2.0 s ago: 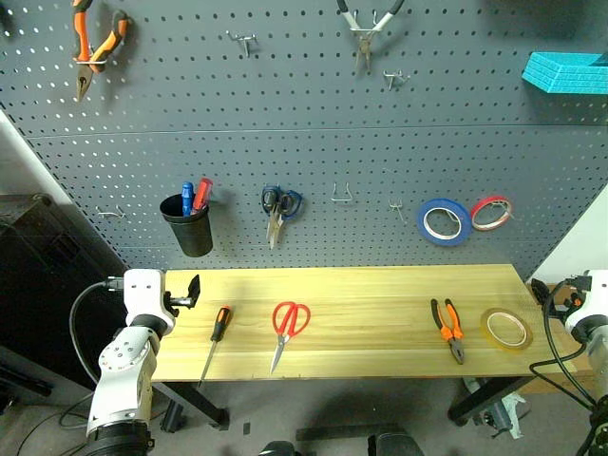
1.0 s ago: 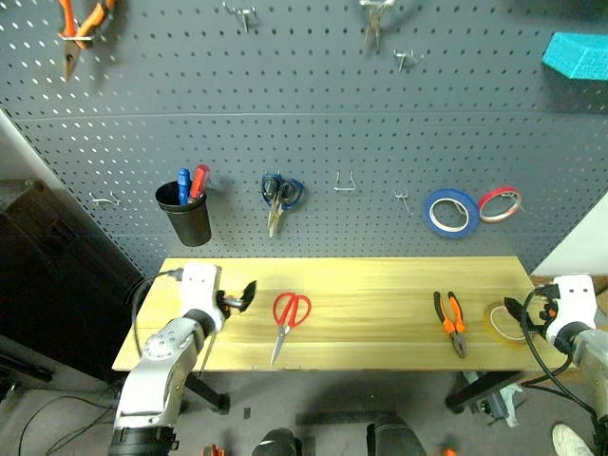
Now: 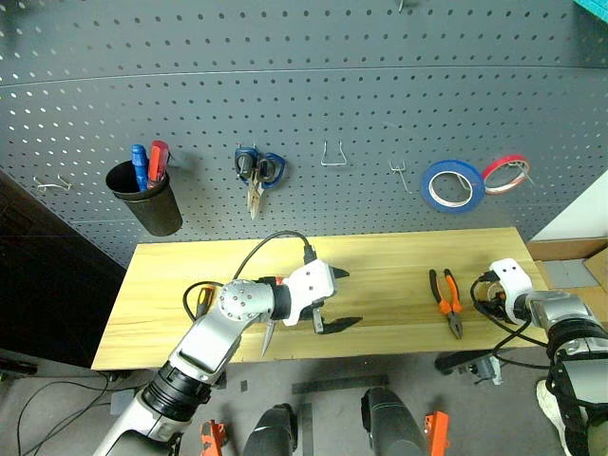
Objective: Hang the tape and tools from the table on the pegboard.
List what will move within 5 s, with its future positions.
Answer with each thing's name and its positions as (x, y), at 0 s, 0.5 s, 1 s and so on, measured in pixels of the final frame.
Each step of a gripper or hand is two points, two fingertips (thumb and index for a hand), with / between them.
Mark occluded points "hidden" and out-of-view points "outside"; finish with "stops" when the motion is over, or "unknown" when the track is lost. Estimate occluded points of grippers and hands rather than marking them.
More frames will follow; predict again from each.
yellow tape roll: (504, 303) (475, 281) (438, 253) (405, 213) (388, 189) (379, 189) (382, 188) (384, 185) (379, 191) (385, 189) (390, 188)
orange and black pliers: (447, 303) (444, 302) (440, 301) hidden hidden (433, 300) hidden (436, 300) (434, 301) (357, 236) (308, 124)
blue tape roll: (452, 186) (446, 186) (439, 186) (438, 186) (441, 187) (431, 186) (432, 186) (433, 187) (429, 190) (436, 191) (441, 190)
left gripper: (363, 318)/(350, 275) (353, 307)/(336, 266) (341, 286)/(316, 249) (330, 266)/(300, 234) (329, 256)/(296, 225) (333, 283)/(310, 247) (332, 287)/(310, 250) (331, 290)/(309, 253) (331, 296)/(309, 259) (280, 276)/(248, 251) (268, 237)/(230, 217)
right gripper: (480, 303)/(506, 292) (449, 289)/(466, 280) (410, 271)/(421, 264) (379, 243)/(391, 232) (365, 238)/(384, 221) (411, 292)/(445, 284) (416, 291)/(447, 285) (424, 295)/(450, 290) (426, 295)/(440, 292) (342, 240)/(354, 238) (291, 137)/(307, 138)

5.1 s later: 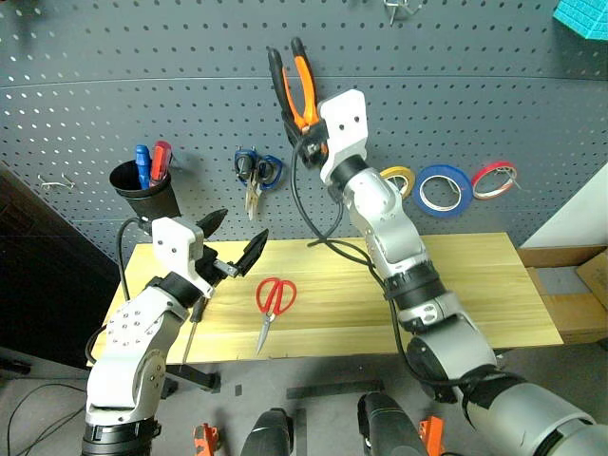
orange and black pliers: (299, 99) (319, 110) (346, 142) (337, 138) (331, 137) (331, 137) (330, 137) (331, 138) (330, 139) (327, 139) (324, 140)
red-handled scissors: (273, 312) (275, 309) (277, 306) (275, 306) (272, 307) (276, 308) (257, 288) (237, 238) (239, 194) (244, 190) (243, 183)
blue tape roll: (442, 190) (449, 188) (456, 186) (451, 185) (446, 184) (446, 184) (441, 181) stops
left gripper: (268, 228)/(228, 209) (276, 234)/(237, 217) (281, 244)/(243, 229) (278, 285)/(245, 277) (276, 320)/(249, 316) (272, 312)/(261, 310) (252, 292)/(243, 290) (232, 245)/(223, 243) (232, 205)/(224, 202) (237, 229)/(219, 226) (227, 285)/(187, 283)
right gripper: (283, 114)/(299, 116) (299, 130)/(324, 123) (320, 167)/(356, 148) (327, 242)/(355, 215) (324, 309)/(344, 273) (322, 299)/(343, 267) (323, 299)/(342, 262) (320, 294)/(336, 252) (312, 283)/(330, 240) (309, 283)/(327, 242) (303, 292)/(324, 254)
human hand: outside outside outside outside outside (461, 178)/(440, 163) (456, 170)/(444, 165) (456, 163)/(450, 166) outside outside outside

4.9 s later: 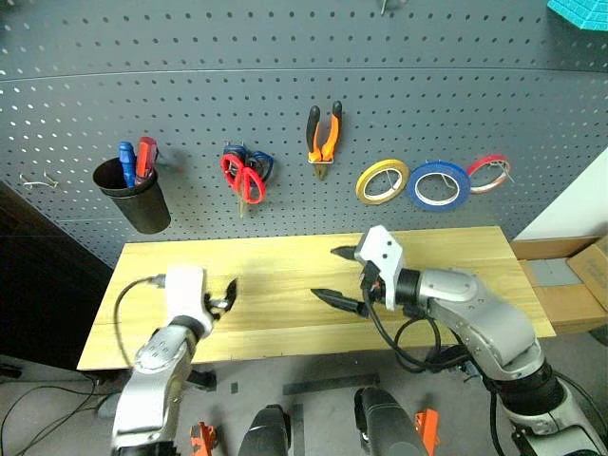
yellow tape roll: (382, 181) (389, 183) (387, 180) (383, 178) (385, 181) (389, 186) (392, 192) (381, 190) (368, 188) stops
orange and black pliers: (323, 140) (331, 141) (328, 136) (323, 135) (326, 139) (332, 145) (338, 151) (325, 150) (311, 149) stops
red-handled scissors: (242, 183) (247, 183) (244, 180) (239, 180) (242, 181) (251, 183) (259, 185) (248, 187) (236, 190) stops
orange and black screwdriver: hidden (190, 320) (187, 318) (173, 316) (139, 255) (120, 179) (101, 104) (107, 97) (110, 96) (112, 118) (116, 148)
blue tape roll: (438, 185) (443, 188) (442, 184) (438, 183) (439, 185) (442, 191) (445, 198) (432, 195) (419, 192) stops
left gripper: (237, 278)/(197, 276) (186, 312)/(150, 310) (204, 309)/(177, 308) (182, 300)/(171, 299) (146, 237)/(137, 236) (123, 160)/(113, 159) (100, 83)/(89, 83) (108, 78)/(97, 79) (111, 78)/(100, 79) (114, 99)/(103, 100) (118, 132)/(103, 132)
right gripper: (311, 290)/(331, 251) (273, 303)/(297, 268) (268, 298)/(294, 264) (278, 298)/(301, 263) (277, 283)/(300, 247) (271, 262)/(296, 227) (264, 241)/(292, 207) (258, 235)/(286, 200) (254, 227)/(284, 192) (252, 225)/(282, 189) (263, 224)/(293, 190)

